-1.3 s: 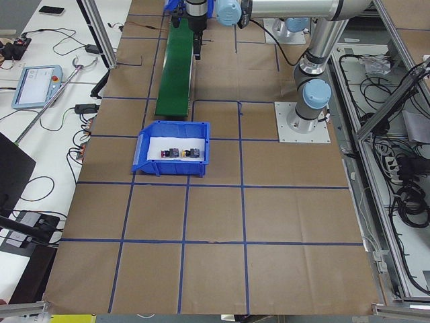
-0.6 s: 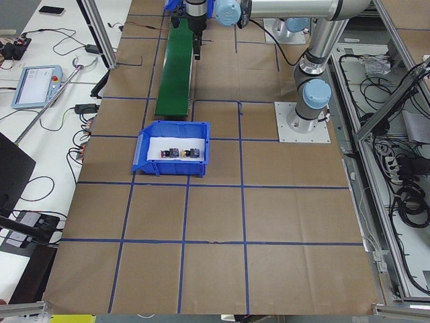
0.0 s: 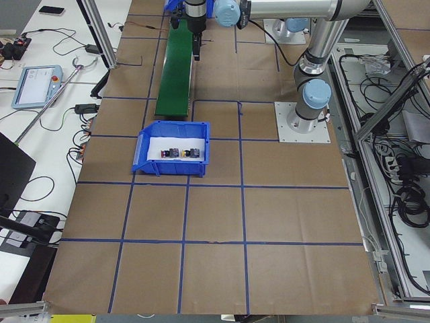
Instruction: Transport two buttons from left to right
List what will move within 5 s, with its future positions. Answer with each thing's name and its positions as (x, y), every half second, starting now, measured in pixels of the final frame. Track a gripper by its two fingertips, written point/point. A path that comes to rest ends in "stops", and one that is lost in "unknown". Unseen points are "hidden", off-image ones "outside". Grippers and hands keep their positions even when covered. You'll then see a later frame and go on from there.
yellow push button: (191, 153) (191, 153) (191, 153) (191, 153) (191, 153) (191, 153) (191, 153) (191, 153) (190, 152) (188, 150) (180, 139)
robot's left gripper: (197, 60)/(199, 47) (194, 67)/(195, 54) (192, 95)/(193, 79) (190, 129)/(191, 111) (188, 140)/(189, 122) (186, 149)/(186, 131) (186, 156)/(186, 139) (188, 159)/(188, 143) (187, 157)/(187, 149) (185, 154)/(185, 148) (179, 145)/(179, 139)

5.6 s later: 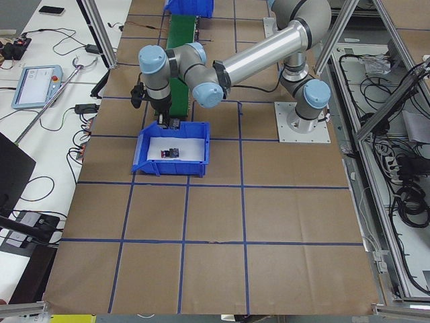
yellow push button: (170, 124) (167, 100) (163, 76) (165, 79) (168, 83) (170, 87) (171, 84) (171, 81) (172, 77) (172, 75) (173, 72)
robot's left gripper: (167, 129)/(167, 123) (155, 93)/(156, 87) (159, 80)/(160, 75) (164, 81)/(164, 77) (167, 90)/(167, 86) (166, 92)/(166, 82) (162, 83)/(162, 70) (153, 74)/(154, 60) (145, 93)/(148, 78) (144, 123)/(150, 106) (148, 138)/(152, 120)

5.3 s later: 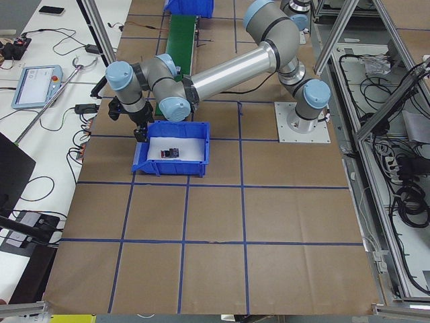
yellow push button: (173, 70) (173, 67) (174, 65) (174, 62) (174, 59) (175, 57) (175, 55) hidden hidden hidden hidden
red push button: (170, 153) (170, 153) (170, 153) (170, 153) (170, 152) (169, 151) (168, 143) (163, 124) (159, 106) (159, 94) (162, 90)
robot's left gripper: (148, 141)/(152, 123) (153, 148)/(157, 131) (162, 156)/(165, 139) (166, 160)/(168, 143) (167, 159)/(169, 144) (168, 155)/(169, 149) (167, 149)/(168, 142) (163, 135)/(164, 127) (156, 117)/(157, 109) (156, 89)/(157, 82) (160, 79)/(161, 73)
robot's right gripper: outside outside outside outside outside outside outside outside outside (198, 2)/outside (189, 8)/outside

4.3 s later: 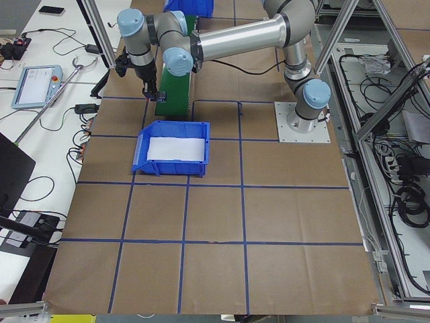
red push button: (157, 96) (160, 92) (163, 88) (166, 86) (167, 87) (169, 88) (169, 85) (169, 82) (170, 78) (170, 75) (171, 72)
robot's left gripper: (154, 101)/(155, 94) (158, 81)/(159, 75) (161, 81)/(162, 76) (164, 92)/(165, 87) (165, 95)/(165, 87) (165, 87)/(165, 73) (174, 68)/(174, 54) (186, 56)/(186, 42) (188, 57)/(188, 44) (193, 59)/(193, 46) (194, 59)/(194, 46)
robot's right gripper: outside (193, 6)/outside (187, 10)/(188, 1) (184, 15)/(184, 6) (183, 19)/(184, 11) (181, 24)/(182, 16) (176, 30)/(177, 21) (177, 34)/(178, 26) (177, 29)/(177, 25) (177, 6)/(178, 2) outside

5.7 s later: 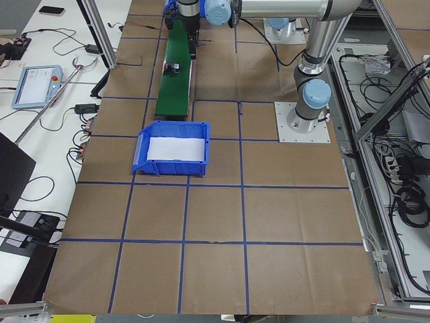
red push button: (171, 68) (172, 65) (173, 62) (173, 59) (173, 56) (174, 53) (174, 50) (174, 47) (175, 45) (175, 42) (176, 39)
robot's right gripper: outside outside (199, 3)/(199, 0) (201, 3)/(201, 1) (200, 2)/outside outside outside outside (178, 1)/outside (177, 1)/outside (179, 4)/outside

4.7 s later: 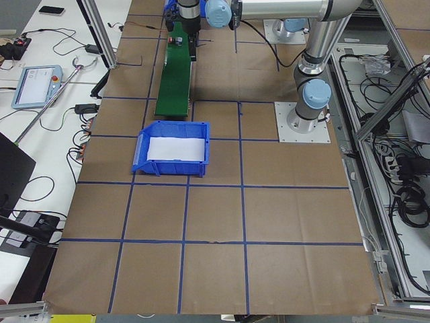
red push button: (175, 40) (176, 38) (176, 35) (176, 33) (176, 31) (177, 29) (177, 28) hidden hidden hidden hidden
robot's right gripper: (178, 2)/outside (180, 6)/outside (182, 9)/outside (180, 19)/(182, 11) (175, 27)/(178, 18) (174, 32)/(176, 23) (179, 31)/(180, 26) (181, 9)/(182, 5) outside outside outside

